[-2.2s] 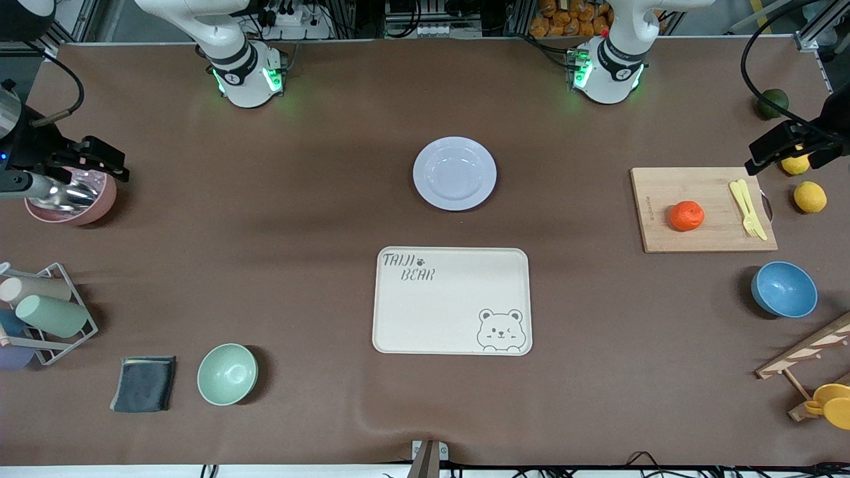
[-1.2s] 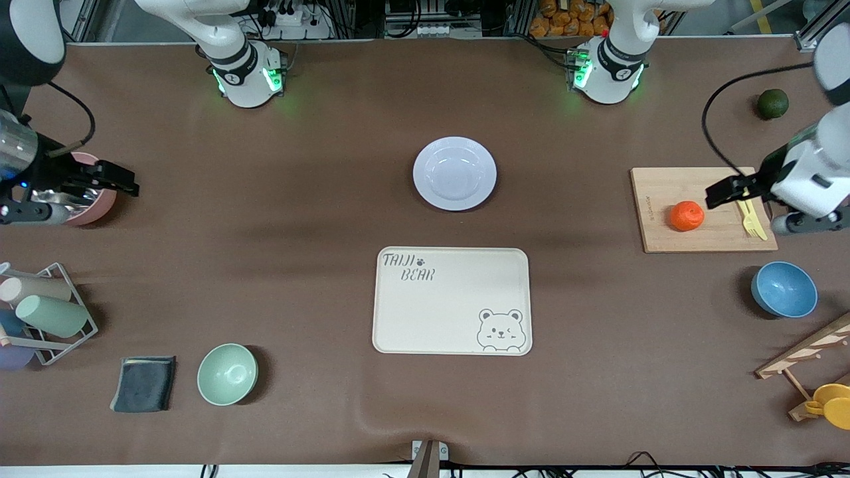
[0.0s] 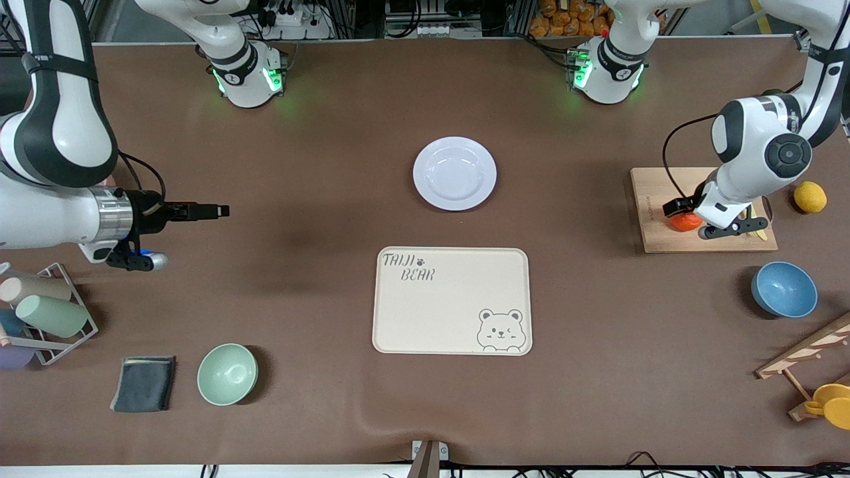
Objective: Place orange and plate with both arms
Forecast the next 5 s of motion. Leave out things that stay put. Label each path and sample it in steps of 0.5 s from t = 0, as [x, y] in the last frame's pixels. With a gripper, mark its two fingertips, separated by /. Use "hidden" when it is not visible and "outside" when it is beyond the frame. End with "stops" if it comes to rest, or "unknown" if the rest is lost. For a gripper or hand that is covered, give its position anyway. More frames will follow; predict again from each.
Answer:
orange: [685, 215] [685, 215] [685, 215] [685, 215] [642, 219] [587, 224] hidden hidden [457, 174] hidden hidden
robot's left gripper: [670, 214]/[705, 207] [668, 217]/[703, 211] [671, 216]/[706, 211] [675, 219]/[702, 214] [662, 227]/[690, 223] [569, 226]/[598, 218] [507, 203]/[534, 195] [455, 181]/[480, 171] [446, 174]/[470, 164] [442, 179]/[469, 166] [451, 202]/[480, 185]
robot's right gripper: [198, 209]/[228, 210] [223, 208]/[248, 211] [249, 211]/[269, 215] [268, 213]/[282, 214] [279, 211]/[290, 211] [306, 209]/[316, 206] [325, 204]/[335, 200] [341, 197]/[351, 190] [367, 191]/[380, 184] [377, 190]/[390, 183] [394, 185]/[406, 177]

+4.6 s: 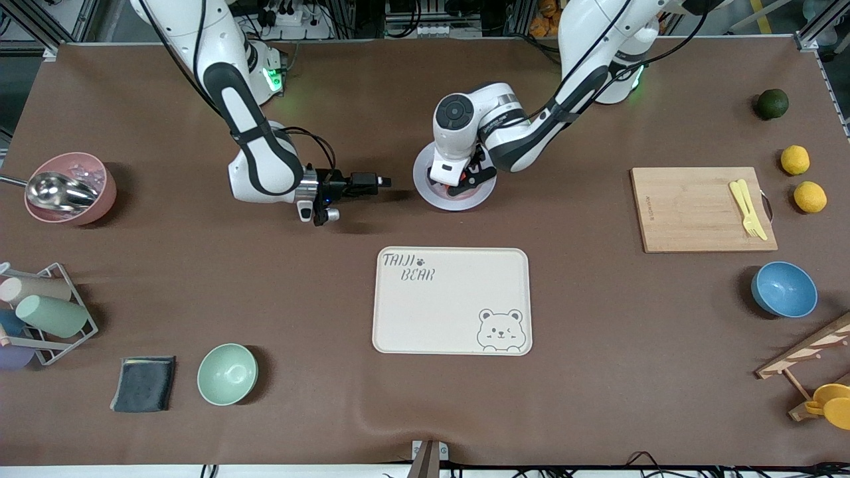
orange: hidden hidden [457, 174] [457, 174] [457, 174] [457, 174] [459, 175] [466, 180] [472, 186] [471, 202] [465, 234]
white plate: [454, 174] [454, 174] [454, 174] [454, 174] [454, 174] [454, 174] [456, 174] [463, 177] [469, 182] [469, 199] [463, 228]
robot's left gripper: [441, 180]/[470, 166] [455, 207]/[485, 188] [511, 232]/[544, 207] [562, 253]/[599, 229] [644, 224]/[688, 208] [708, 184]/[759, 176] [720, 167]/[774, 160] stops
robot's right gripper: [379, 190]/[391, 182] [397, 184]/[408, 177] [408, 181]/[418, 175] [412, 180]/[421, 174] [418, 175]/[426, 170] [421, 173]/[428, 169] [427, 171]/[428, 170] [432, 175]/[433, 174] [441, 175]/[441, 174] [437, 189]/[437, 189] [427, 225]/[427, 225]

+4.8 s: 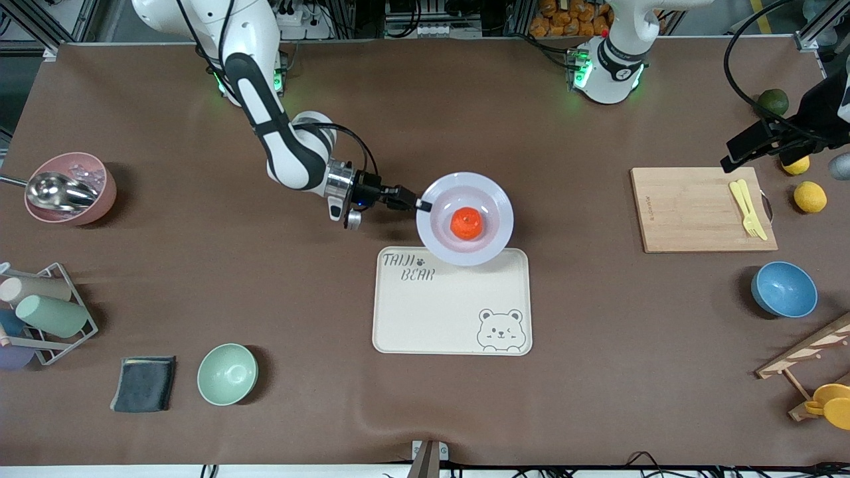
orange: [466, 223] [462, 249] [458, 276] [456, 296] stops
white plate: [465, 218] [461, 243] [456, 267] [453, 287] stops
robot's right gripper: [432, 208]/[432, 208] [417, 253]/[417, 252] [417, 270]/[417, 270] [424, 272]/[424, 272] [420, 273]/[425, 274] [414, 270]/[423, 274] [411, 267]/[421, 272] [403, 266]/[416, 274] [381, 262]/[398, 273] [338, 253]/[358, 265] [256, 244]/[279, 254]

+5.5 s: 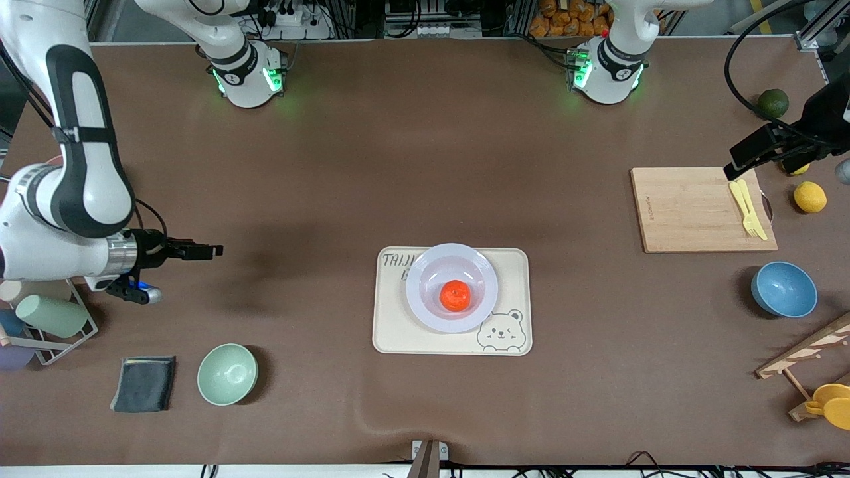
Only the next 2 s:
robot's right gripper: [193, 243]/[221, 250] [147, 224]/[184, 225] [95, 197]/[142, 195] [72, 180]/[123, 179] [53, 183]/[109, 184]

